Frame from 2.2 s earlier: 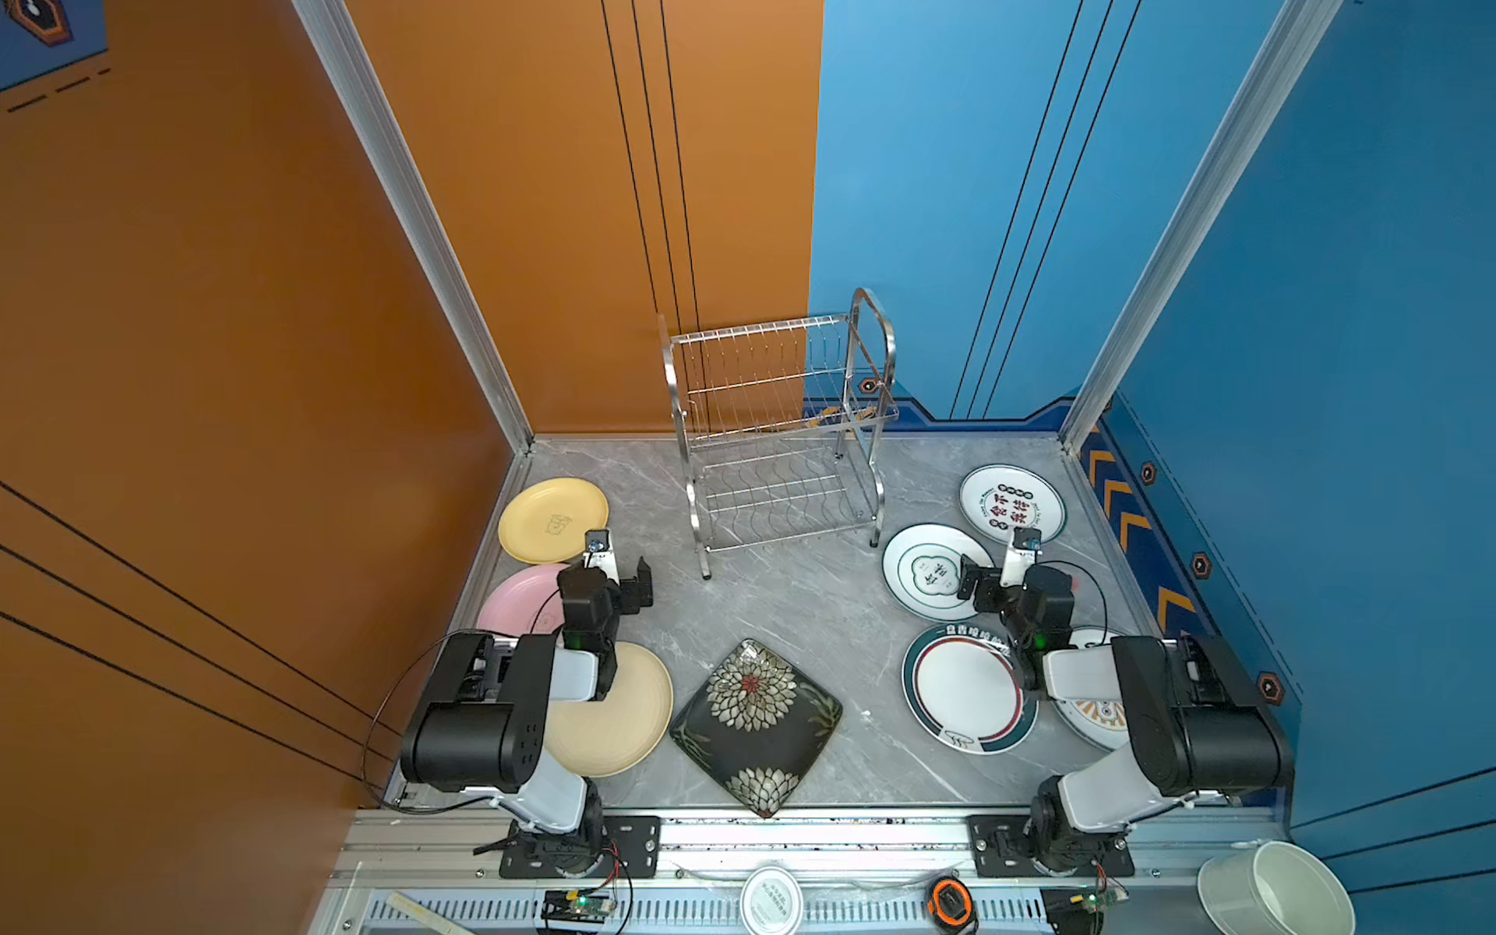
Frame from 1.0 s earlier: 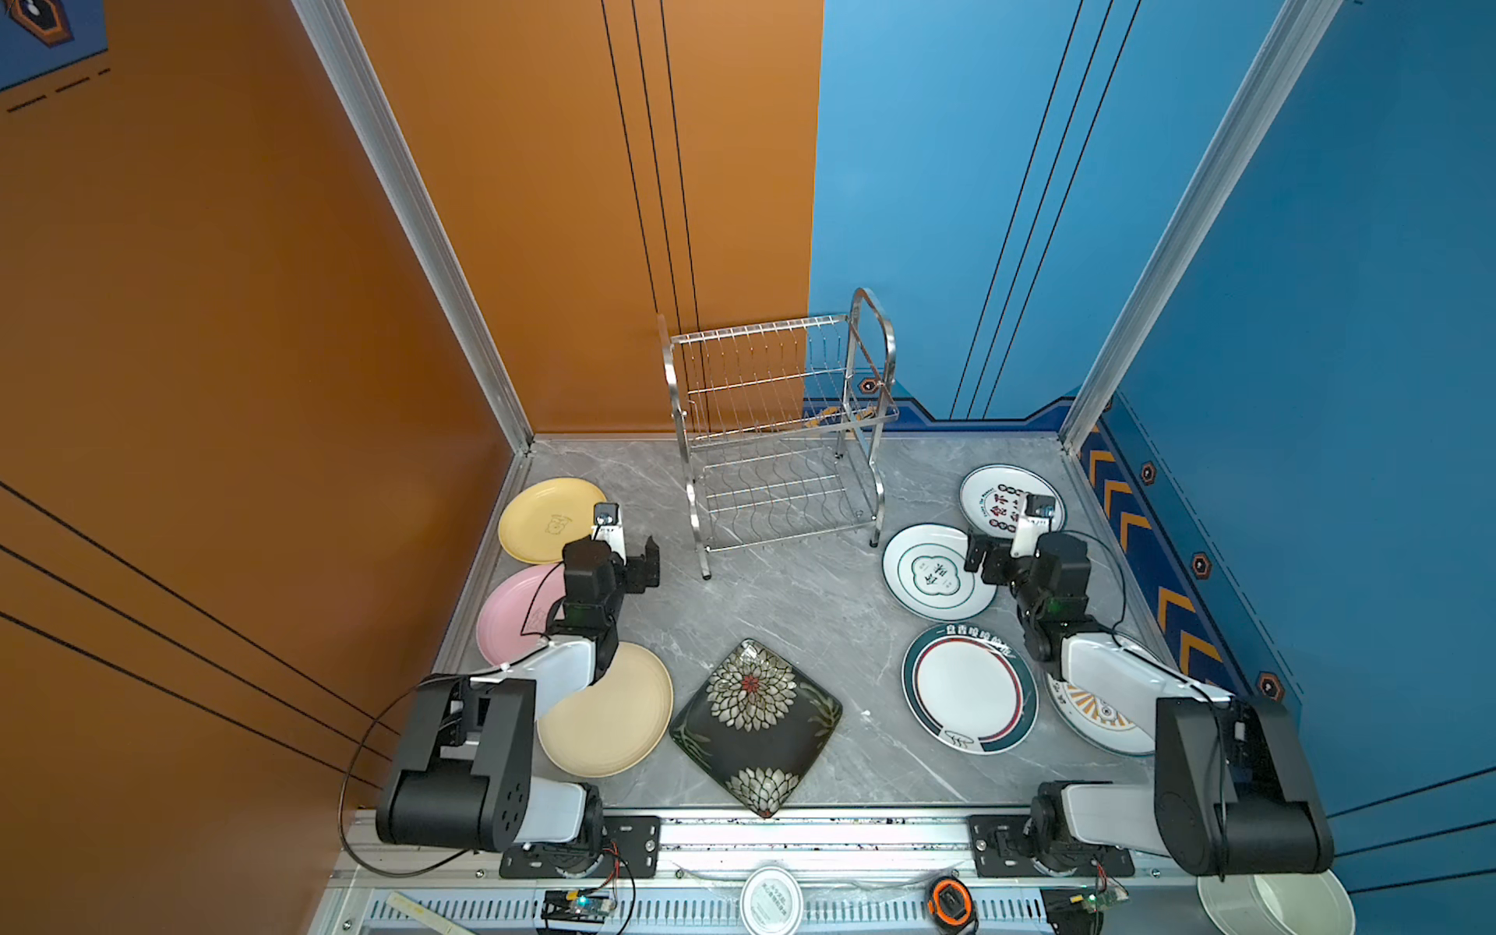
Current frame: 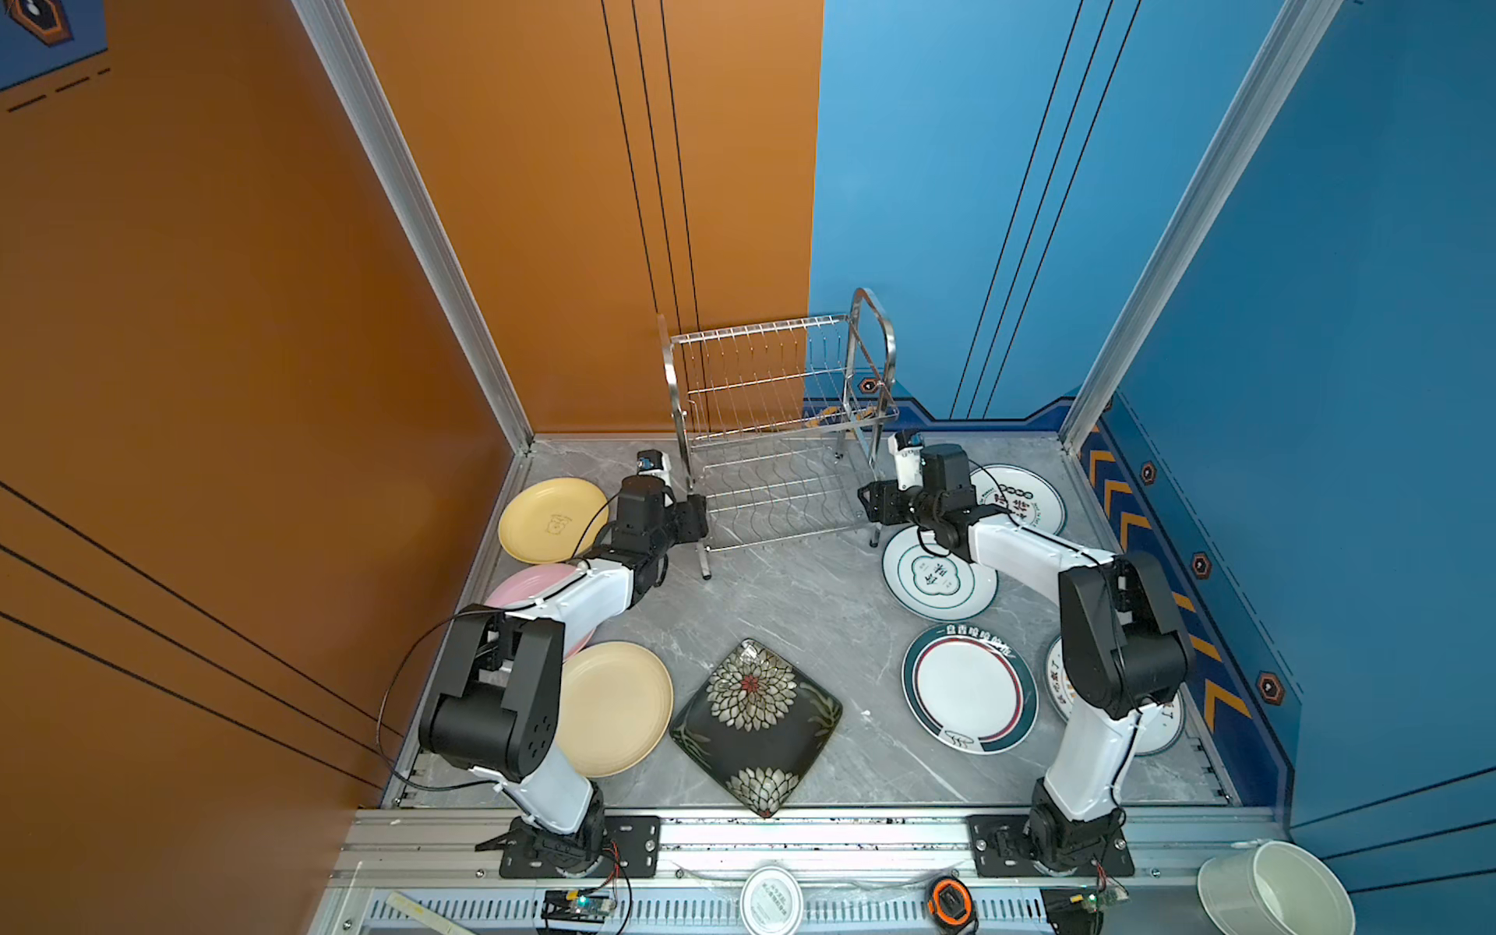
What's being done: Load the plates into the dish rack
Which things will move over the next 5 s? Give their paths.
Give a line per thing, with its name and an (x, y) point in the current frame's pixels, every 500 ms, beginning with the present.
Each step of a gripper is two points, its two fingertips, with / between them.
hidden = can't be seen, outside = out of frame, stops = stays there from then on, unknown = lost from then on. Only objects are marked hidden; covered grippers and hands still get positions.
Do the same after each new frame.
chrome wire dish rack: (778, 435) (774, 435) (760, 445) (751, 460) (746, 475) stops
black square floral plate: (757, 727) (757, 727) (757, 727) (757, 727) (757, 727) (757, 727) (757, 727) (759, 726) (768, 719) (778, 712) (787, 709)
robot's left gripper: (670, 504)/(705, 499) (690, 506)/(701, 504) (683, 517)/(690, 515) (666, 560)/(674, 558) (639, 582)/(678, 569) (644, 635)/(698, 617) (685, 713)/(743, 687) (678, 748)/(733, 711) (694, 757)/(747, 721) (722, 715)/(778, 692) (727, 719)/(785, 707)
robot's right gripper: (860, 492)/(893, 489) (858, 493)/(877, 491) (851, 499)/(858, 497) (840, 523)/(846, 520) (847, 529)/(870, 524) (857, 549)/(892, 543) (844, 600)/(878, 592) (842, 617)/(877, 608) (839, 624)/(875, 614) (835, 637)/(872, 630) (831, 674)/(867, 669)

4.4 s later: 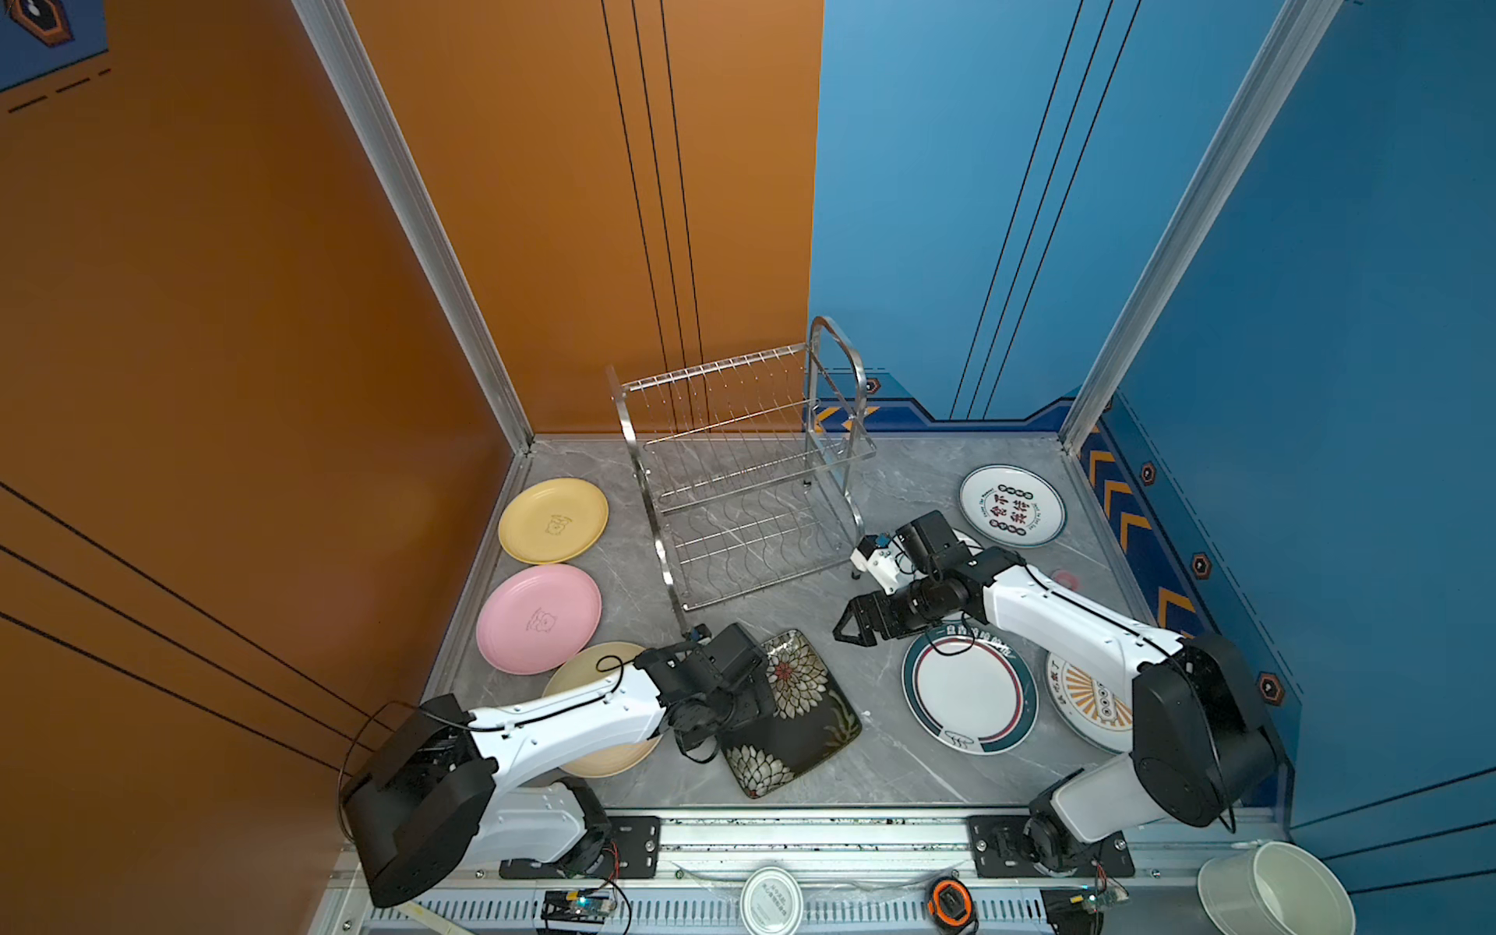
black square floral plate: (776, 713) (785, 710) (794, 707) (802, 704) (810, 702) (815, 699) (819, 695) (816, 693) (836, 674) (869, 595) (878, 483)
robot's left gripper: (714, 725)/(770, 699) (728, 716)/(785, 702) (733, 720)/(784, 710) (744, 716)/(786, 707) (754, 713)/(793, 705) (760, 712)/(797, 703) (762, 712)/(798, 703) (760, 714)/(797, 704) (729, 680)/(778, 663) (698, 664)/(750, 643) (695, 660)/(746, 642)
robot's right gripper: (836, 635)/(873, 628) (830, 663)/(865, 658) (832, 688)/(868, 686) (819, 691)/(852, 690) (818, 689)/(847, 690) (824, 687)/(840, 688) (819, 662)/(831, 664) (828, 662)/(831, 662) (851, 650)/(855, 649) (904, 566)/(910, 565) (918, 450)/(925, 451)

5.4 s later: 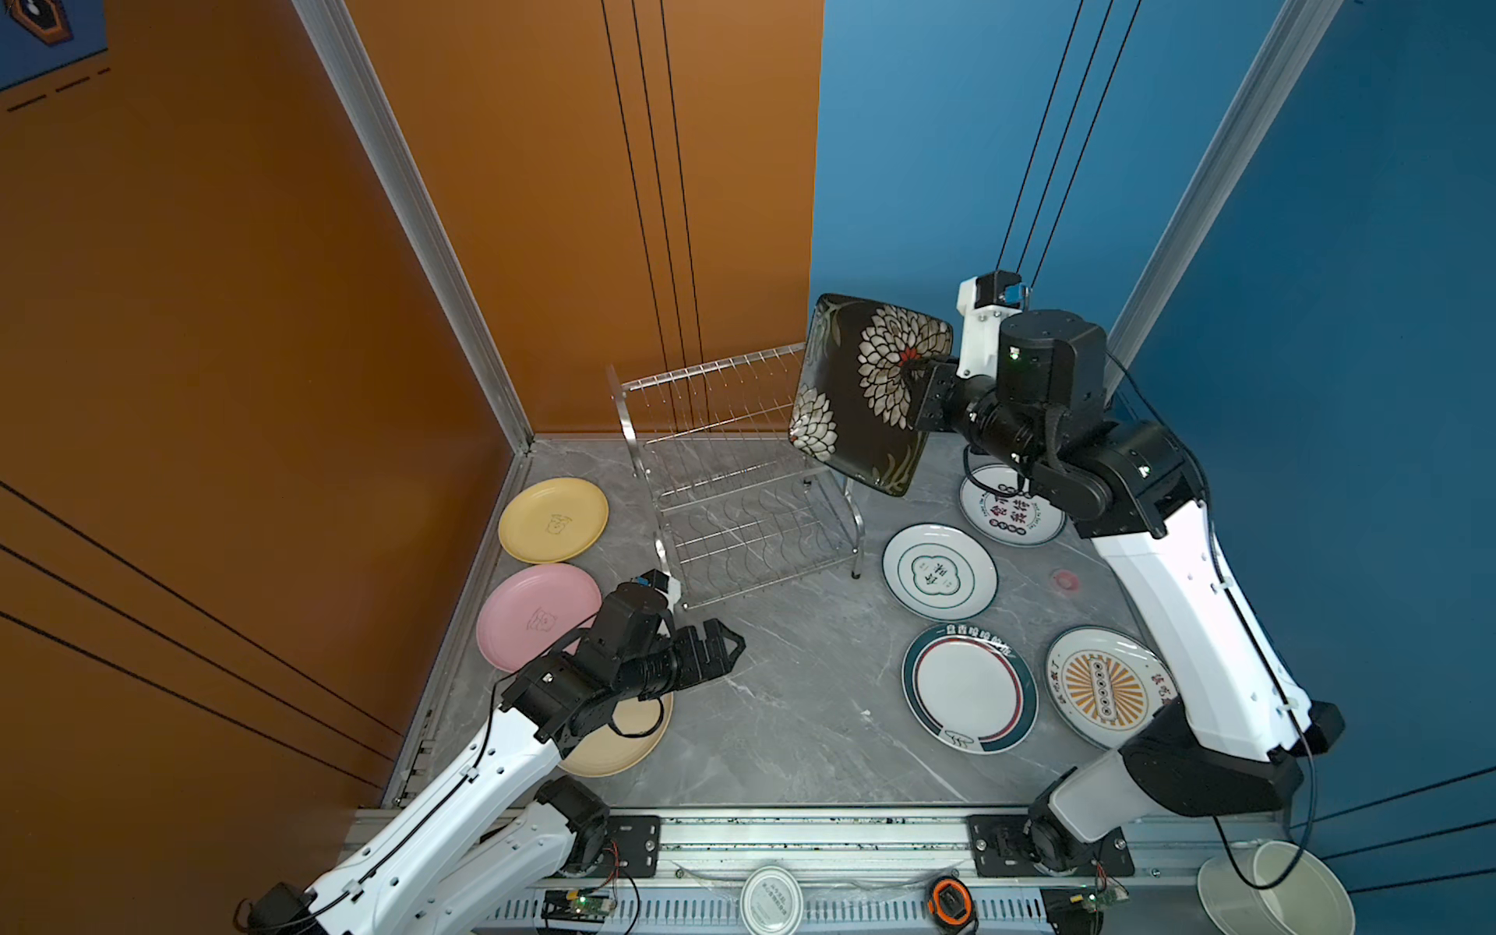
black square floral plate: (870, 393) (827, 360) (832, 320) (827, 325) (821, 345) (816, 362) (820, 368) stops
robot's left gripper: (692, 662)/(742, 643) (687, 667)/(738, 647) (686, 667)/(738, 646) (686, 667)/(738, 647) (686, 667)/(738, 647) (686, 667)/(737, 646) (684, 671)/(735, 650) (675, 676)/(728, 655) stops
robot's right gripper: (905, 367)/(914, 368) (856, 334)/(865, 334) (863, 301)/(871, 301) (856, 304)/(865, 304) (837, 333)/(845, 332) (841, 347)/(849, 347) (842, 355)/(859, 354) (843, 342)/(894, 342) (878, 407)/(945, 408) (946, 525)/(1008, 540) (976, 567)/(1031, 595)

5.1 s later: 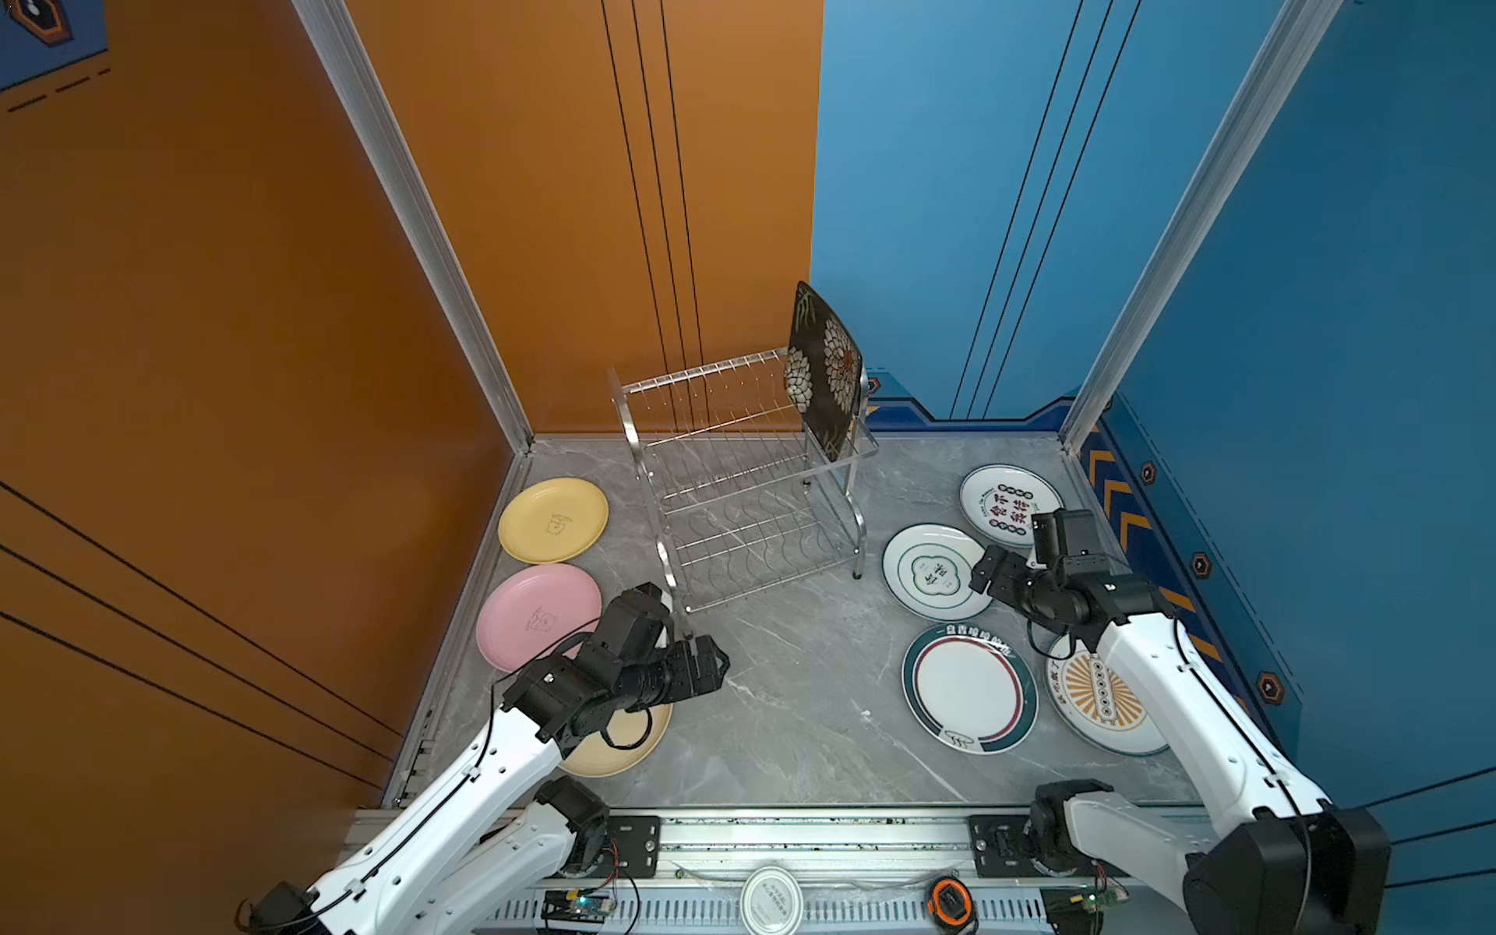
white plate with green and red rim: (970, 687) (970, 687) (970, 687) (965, 687) (933, 687) (886, 690) (858, 694) (857, 694) (848, 691) (838, 684) (834, 672)
robot's left gripper: (672, 678)/(727, 662) (677, 678)/(732, 663) (683, 683)/(738, 669) (685, 686)/(740, 672) (686, 687)/(741, 674) (690, 689)/(746, 677) (698, 692)/(753, 682) (701, 693)/(756, 684) (702, 695)/(756, 685) (705, 698)/(758, 687) (727, 692)/(776, 682)
robot's right gripper: (975, 571)/(1030, 601) (985, 614)/(1036, 650) (988, 625)/(1037, 664) (979, 636)/(1028, 677) (943, 641)/(993, 674) (892, 653)/(942, 677) (891, 664)/(929, 680) (897, 683)/(924, 693) (898, 687)/(906, 690) (889, 680)/(892, 681) (893, 669)/(895, 669)

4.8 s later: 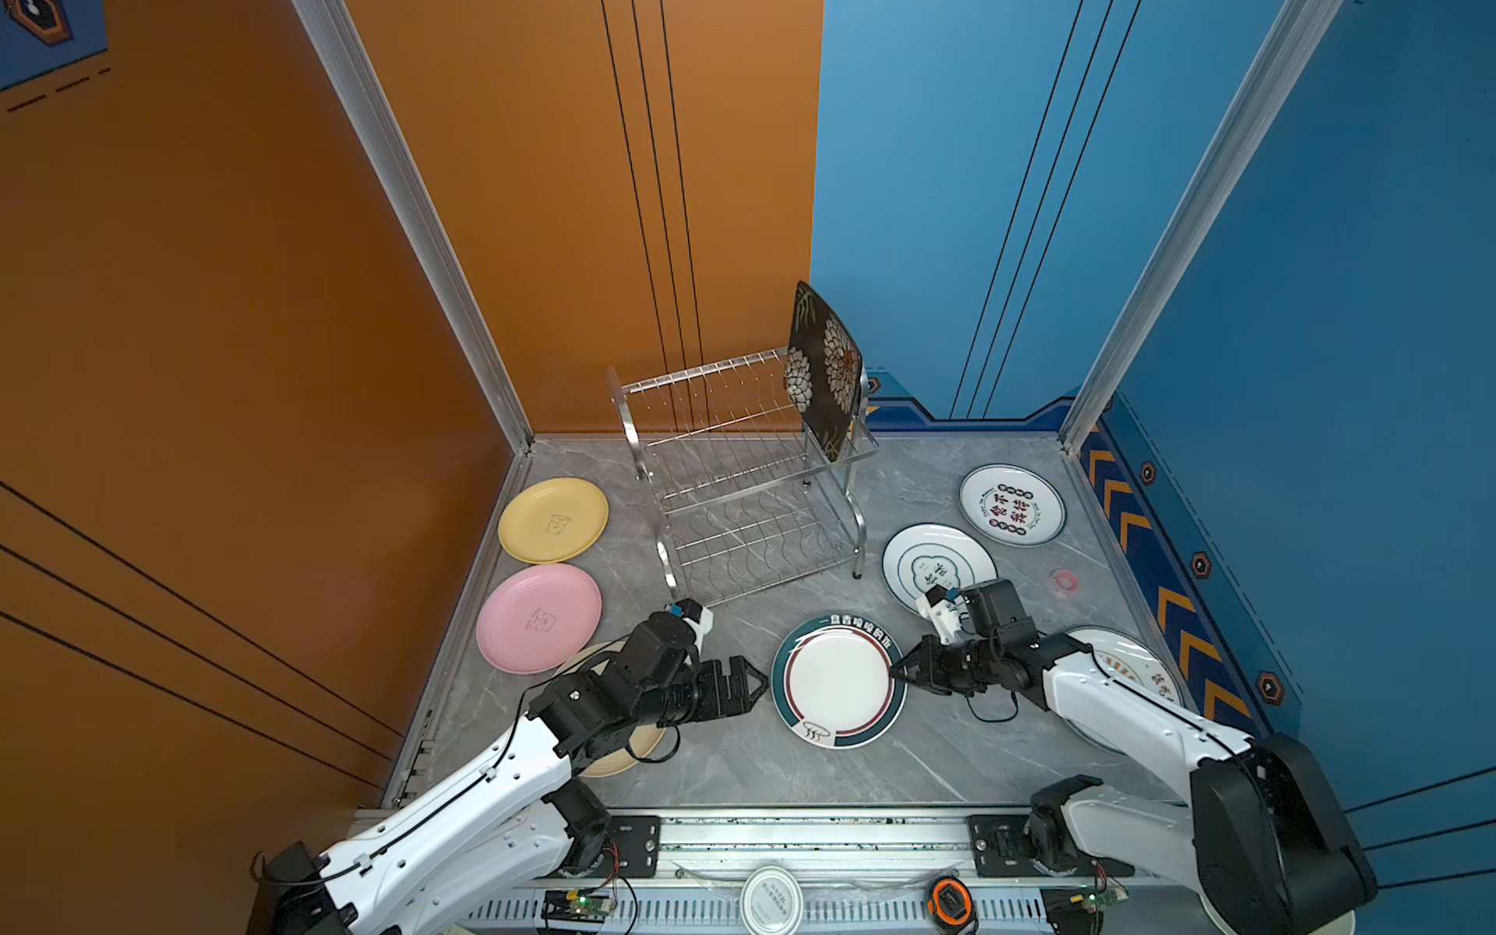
white plate with green and red rim: (839, 680) (826, 659) (812, 653) (805, 645) (810, 643) (813, 635) (858, 576) (885, 473) (819, 390) (800, 370) (794, 364)
robot's left gripper: (717, 694)/(768, 684) (741, 680)/(781, 669) (759, 647)/(774, 641) (761, 634)/(763, 633) (766, 632)/(768, 631) (756, 637)/(773, 626) (706, 646)/(748, 631) (687, 655)/(736, 641) stops
robot's right gripper: (892, 674)/(894, 674) (885, 651)/(887, 652) (868, 645)/(869, 646) (857, 634)/(861, 636) (830, 631)/(838, 636) (832, 628)/(835, 629) (882, 571)/(886, 571) (916, 469)/(923, 469) (843, 379)/(851, 377) (807, 357)/(814, 356) (818, 342)/(826, 340)

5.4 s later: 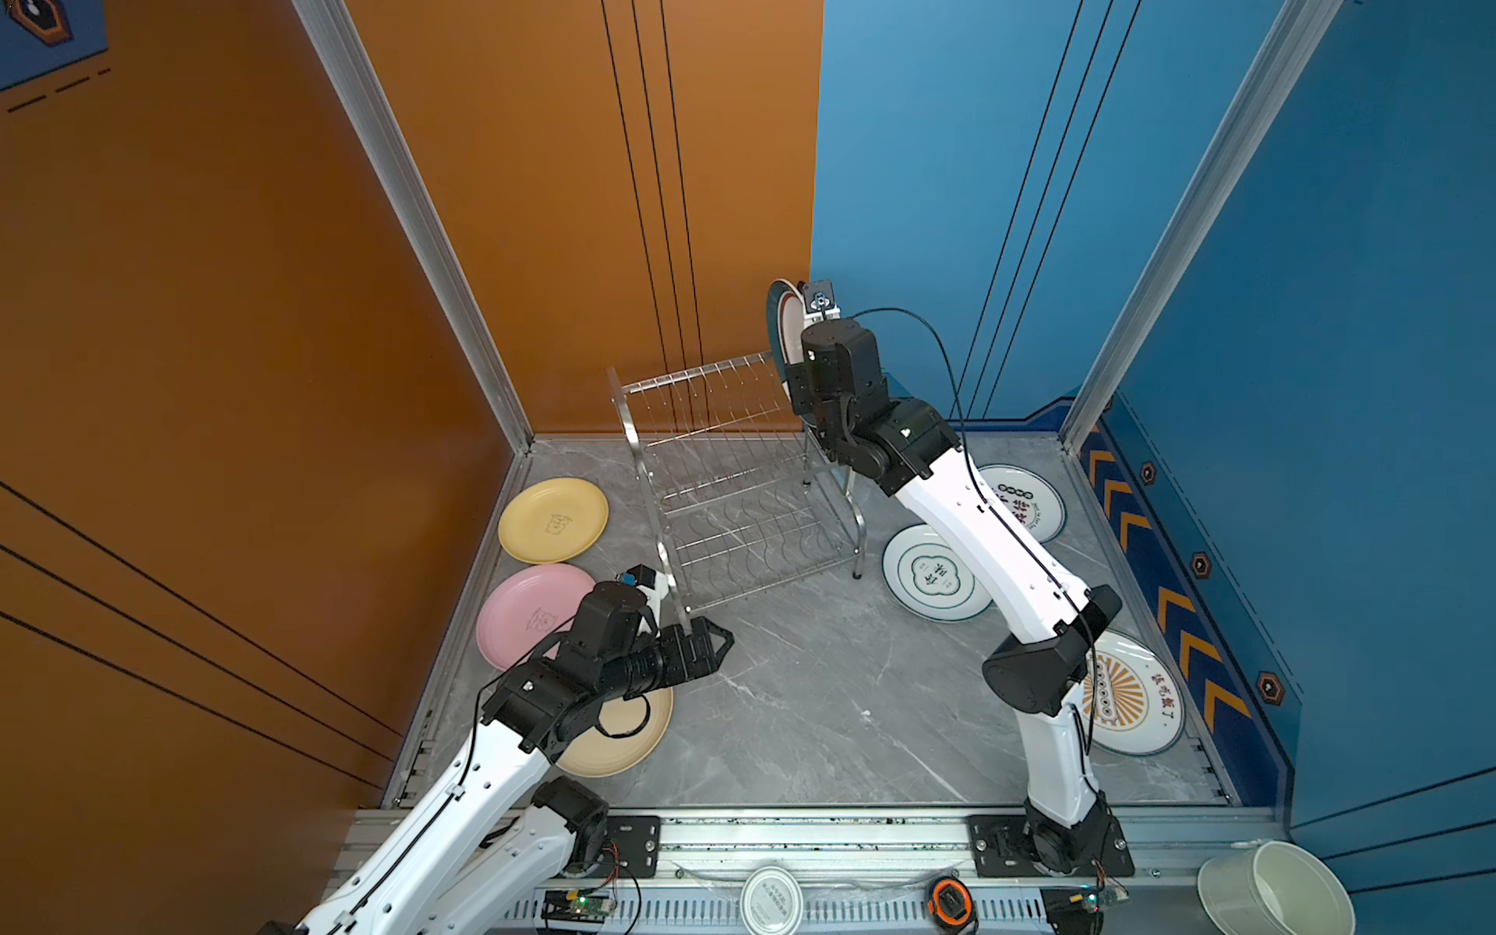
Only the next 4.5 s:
beige round plate: (605, 708) (605, 708) (605, 708) (605, 708) (605, 708) (605, 708) (605, 708) (605, 708) (615, 706) (651, 704)
robot's left gripper: (681, 655)/(731, 638) (680, 654)/(731, 638) (680, 654)/(730, 638) (673, 656)/(725, 639) (636, 670)/(694, 649) (565, 681)/(620, 643) (526, 704)/(572, 650) (524, 709)/(562, 652) (546, 704)/(585, 652) (587, 687)/(633, 645)
robot's right gripper: (820, 348)/(827, 347) (815, 367)/(822, 365) (806, 373)/(827, 368) (798, 376)/(847, 364) (813, 395)/(876, 380) (876, 469)/(941, 462) (912, 501)/(973, 505) (906, 504)/(966, 507) (917, 503)/(979, 508) (925, 515)/(988, 520)

